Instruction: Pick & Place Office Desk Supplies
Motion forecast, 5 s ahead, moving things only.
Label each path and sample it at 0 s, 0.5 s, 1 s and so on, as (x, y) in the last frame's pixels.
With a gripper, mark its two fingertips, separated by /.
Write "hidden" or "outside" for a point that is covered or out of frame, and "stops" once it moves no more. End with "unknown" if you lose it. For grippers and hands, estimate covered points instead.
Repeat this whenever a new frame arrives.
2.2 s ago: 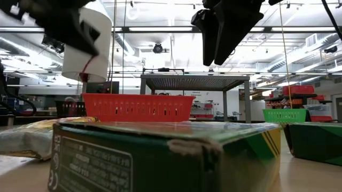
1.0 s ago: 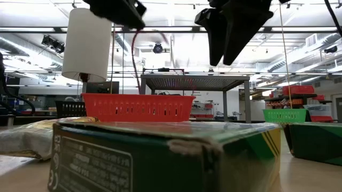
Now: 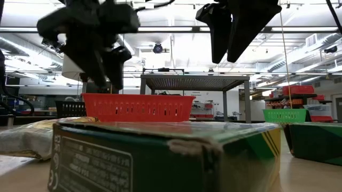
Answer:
orange coiled cable: hidden hidden hidden hidden hidden hidden hidden hidden (74, 103) (97, 82) (119, 72)
robot's left gripper: (118, 92)/(102, 89) (80, 117)/(72, 123) (53, 120)/(44, 130) (49, 127)/(42, 135) (49, 132)/(49, 132) (45, 120)/(43, 121) (35, 130)/(28, 135) (36, 133)/(36, 133) (62, 105)/(62, 105) (99, 62)/(99, 62) (119, 68)/(117, 67)
robot's right gripper: (232, 62)/(216, 63) (232, 62)/(216, 63) (232, 62)/(216, 63) (233, 62)/(216, 63) (237, 63)/(220, 64) (241, 63)/(223, 64) (246, 63)/(226, 65) stops

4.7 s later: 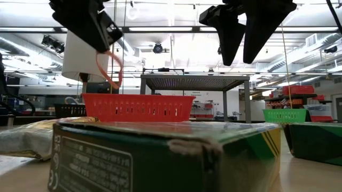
orange coiled cable: (110, 69) (125, 74) hidden hidden hidden hidden hidden hidden hidden hidden hidden
red cable: hidden hidden hidden hidden hidden hidden hidden hidden hidden (199, 52) (172, 54)
robot's left gripper: (107, 51)/(107, 51) (127, 73)/(121, 69) (144, 61)/(128, 51) outside (140, 15)/(118, 0) (134, 33)/(115, 23) (134, 36)/(115, 25) stops
robot's right gripper: (248, 63)/(228, 65) (249, 63)/(229, 65) (262, 60)/(241, 66) (282, 115)/(253, 118) (255, 47)/(238, 61) (341, 116)/(320, 120) outside (335, 142)/(335, 142) (255, 72)/(255, 72) (206, 3)/(206, 3) (172, 22)/(172, 22)

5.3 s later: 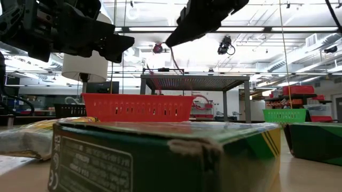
red cable: (170, 76) (159, 61) (154, 66) (138, 91) (131, 100) stops
robot's left gripper: (134, 40)/(114, 28) (134, 40)/(114, 28) (134, 40)/(114, 29) (133, 43)/(114, 31) (97, 72)/(61, 53) (2, 59)/outside outside outside outside outside outside
robot's right gripper: (167, 44)/(167, 44) (157, 23)/(157, 23) (160, 35)/(160, 35) (171, 40)/(164, 48) (209, 57)/(195, 65) (242, 71)/(223, 75) (285, 75)/(255, 78) (334, 76)/(291, 80) (341, 70)/(293, 75) (331, 63)/(285, 70) (322, 48)/(275, 58)

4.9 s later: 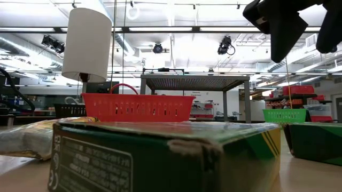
yellow cable: hidden hidden hidden hidden (177, 79) (180, 72) (182, 43) (168, 52) (146, 74) (143, 90) (140, 110)
robot's left gripper: outside outside outside (149, 8)/(149, 8) (176, 51)/(176, 51) (163, 44)/(163, 44) outside (173, 11)/(173, 11) (148, 52)/(148, 52) (144, 68)/(145, 69) (139, 82)/(127, 78)
robot's right gripper: (323, 51)/(277, 61) (299, 43)/(260, 52) (275, 24)/(242, 37) (252, 29)/(226, 38) (246, 38)/(223, 44) (247, 39)/(224, 45) (247, 40)/(224, 45) (248, 40)/(224, 46) (248, 40)/(224, 46) (248, 40)/(224, 46) (244, 42)/(222, 47)

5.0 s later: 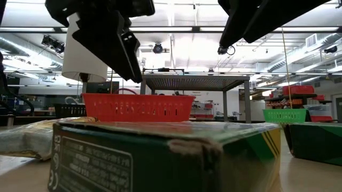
yellow cable: hidden hidden hidden hidden hidden hidden hidden hidden hidden (132, 36) (136, 58)
robot's left gripper: (139, 82)/(127, 78) (69, 77)/(12, 51) outside outside outside outside outside outside outside outside (163, 31)/(163, 31)
robot's right gripper: (244, 42)/(222, 47) (243, 43)/(221, 47) (243, 42)/(221, 47) (243, 42)/(221, 47) (243, 42)/(221, 47) (243, 42)/(221, 47) (243, 42)/(221, 47) (239, 38)/(218, 44) stops

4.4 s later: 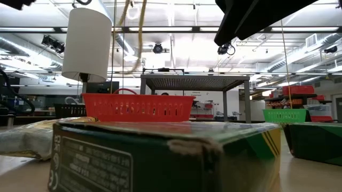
yellow cable: (131, 31) (135, 54) (138, 77) (140, 91) (138, 93) (137, 95) (135, 95) (135, 97) (133, 108) stops
robot's left gripper: outside (164, 18)/(164, 18) (152, 74)/(152, 74) (150, 77)/(148, 76) (152, 76)/(142, 70) (142, 90)/(131, 85) (137, 84)/(125, 80) (137, 87)/(128, 84) (136, 95)/(132, 95) (171, 45)/(165, 39) (136, 16)/(120, 2)
robot's right gripper: (239, 37)/(218, 44) (239, 37)/(218, 43) (239, 37)/(218, 44) (239, 37)/(218, 44) (239, 37)/(218, 44) (239, 37)/(218, 44) (250, 46)/(226, 51) (247, 47)/(224, 52) (247, 50)/(225, 54) (272, 62)/(235, 71) (259, 95)/(226, 95)

